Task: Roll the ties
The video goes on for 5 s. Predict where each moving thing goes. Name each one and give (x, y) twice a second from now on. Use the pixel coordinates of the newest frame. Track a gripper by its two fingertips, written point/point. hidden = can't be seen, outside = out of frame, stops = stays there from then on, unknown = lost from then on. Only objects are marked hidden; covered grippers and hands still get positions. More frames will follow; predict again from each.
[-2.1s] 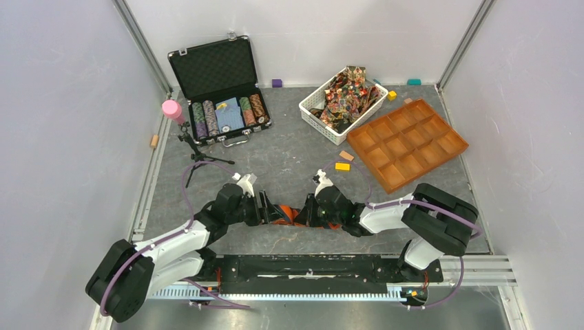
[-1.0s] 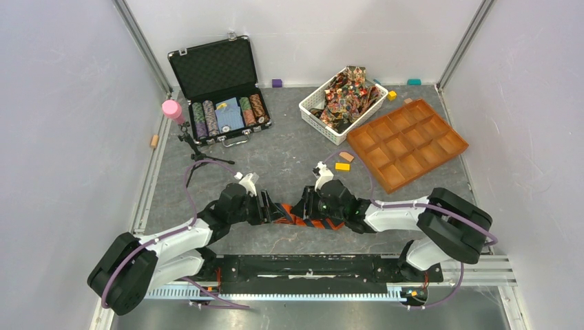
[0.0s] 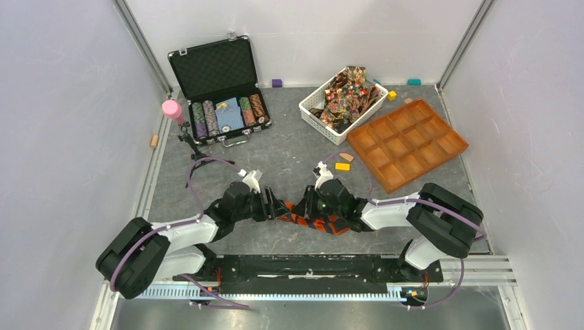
robot's left gripper: (278, 212)/(289, 211) (275, 214)/(286, 213) (276, 212)/(289, 213) (273, 208)/(286, 211) (275, 204)/(286, 210) (281, 207)/(291, 215) (289, 210)/(300, 219) (295, 213)/(308, 222) (297, 213)/(312, 222) (291, 203)/(309, 210) (271, 202)/(287, 205)
robot's right gripper: (292, 210)/(295, 210) (294, 210)/(297, 210) (306, 199)/(309, 198) (327, 193)/(331, 192) (342, 193)/(346, 192) (355, 189)/(362, 189) (359, 190)/(370, 191) (364, 188)/(377, 189) (366, 188)/(379, 189) (359, 190)/(372, 190) (316, 208)/(319, 207)

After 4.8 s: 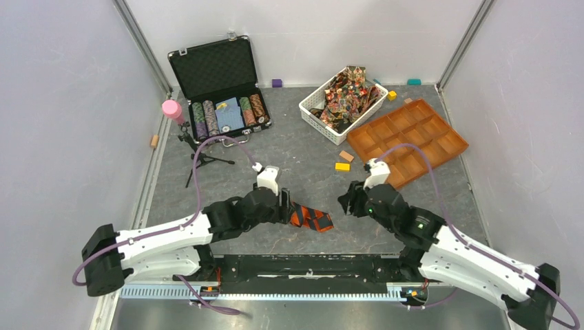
robot's left gripper: (277, 204)/(294, 207) (267, 205)/(283, 207) (271, 208)/(285, 210) (274, 213)/(289, 216) (274, 203)/(289, 206) (239, 190)/(262, 184) (225, 197)/(248, 188) stops
robot's right gripper: (339, 198)/(350, 196) (301, 215)/(301, 215) (300, 214)/(300, 214) (308, 212)/(309, 212) (303, 205)/(318, 194) (289, 215)/(298, 192) (290, 225)/(296, 201) (290, 226)/(294, 203) (291, 227)/(294, 206) (292, 221)/(295, 207) (288, 222)/(296, 200)

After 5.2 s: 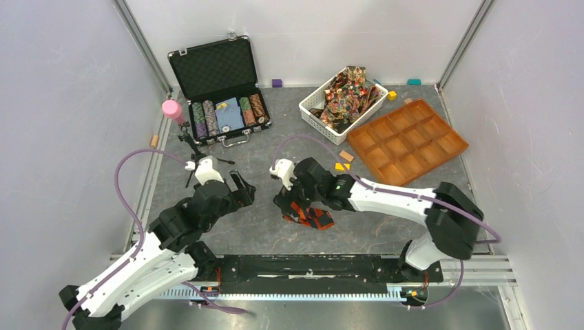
orange and navy striped tie: (308, 216) (308, 214) (308, 214) (309, 214) (310, 214) (311, 215) (312, 215) (310, 216) (308, 216) (300, 218) (297, 219)
robot's left gripper: (230, 195)/(253, 188) (261, 196)/(283, 196) (271, 204)/(291, 206) (275, 206)/(294, 207) (279, 208)/(298, 210) (288, 207)/(304, 209) (294, 210)/(307, 212) (297, 213)/(307, 214) (294, 214)/(304, 213) (285, 212)/(297, 213) (281, 214)/(293, 215)
robot's right gripper: (284, 211)/(295, 190) (301, 206)/(309, 201) (298, 204)/(303, 202) (303, 207)/(307, 206) (309, 211)/(312, 210) (311, 211)/(315, 210) (313, 212)/(316, 211) (315, 214)/(318, 213) (328, 203)/(332, 202) (372, 162)/(377, 163) (383, 166)/(389, 168)

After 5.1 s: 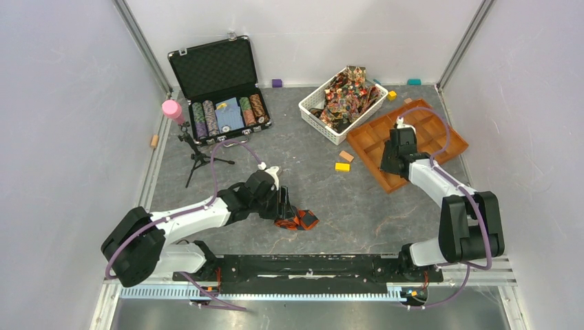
orange and navy striped tie: (297, 219) (297, 219) (291, 220) (281, 219) (274, 215) (284, 200) (299, 188) (342, 193) (358, 199) (350, 202) (346, 201)
wooden compartment tray: (407, 144) (404, 147) (389, 168) (371, 186) (355, 201) (352, 203) stops
yellow rectangular block: (342, 167) (342, 167) (328, 177) (312, 184) (297, 190) hidden hidden (294, 189) stops
tan rectangular block: (346, 156) (346, 156) (327, 164) (310, 170) (297, 175) hidden hidden hidden hidden hidden hidden
robot's left gripper: (281, 214)/(293, 215) (281, 214)/(293, 215) (276, 215)/(289, 216) (269, 211)/(282, 212) (256, 208)/(270, 209) (254, 197)/(270, 198) (299, 171)/(315, 176) (353, 179)/(366, 185) (356, 189)/(369, 195) (342, 199)/(355, 204) (336, 191)/(350, 196)
robot's right gripper: (383, 167)/(388, 168) (379, 173)/(384, 174) (355, 201)/(360, 201) (335, 221)/(339, 220) (305, 231)/(309, 228) (313, 191)/(319, 189) (364, 163)/(372, 162) (389, 161)/(396, 161) (390, 162)/(397, 162) (387, 166)/(394, 166) (386, 166)/(394, 166)

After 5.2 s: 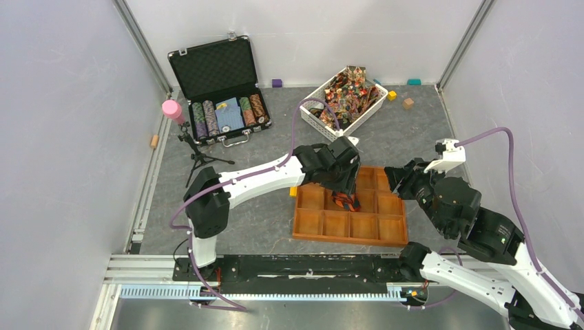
robot's left gripper: (339, 188)/(352, 192) (333, 192)/(346, 197) (331, 197)/(344, 202) (329, 198)/(344, 203) (328, 196)/(346, 202) (326, 193)/(345, 200) (327, 197)/(340, 202) (332, 198)/(343, 202) (330, 195)/(343, 200) (291, 181)/(311, 186) (250, 196)/(274, 196)
robot's right gripper: (385, 166)/(393, 166) (385, 167)/(393, 167) (385, 168)/(393, 168) (386, 168)/(395, 169) (386, 169)/(396, 169) (385, 169)/(396, 169) (384, 169)/(396, 170) (384, 170)/(395, 171) (383, 170)/(396, 171) (366, 172)/(378, 171) (382, 168)/(402, 169)

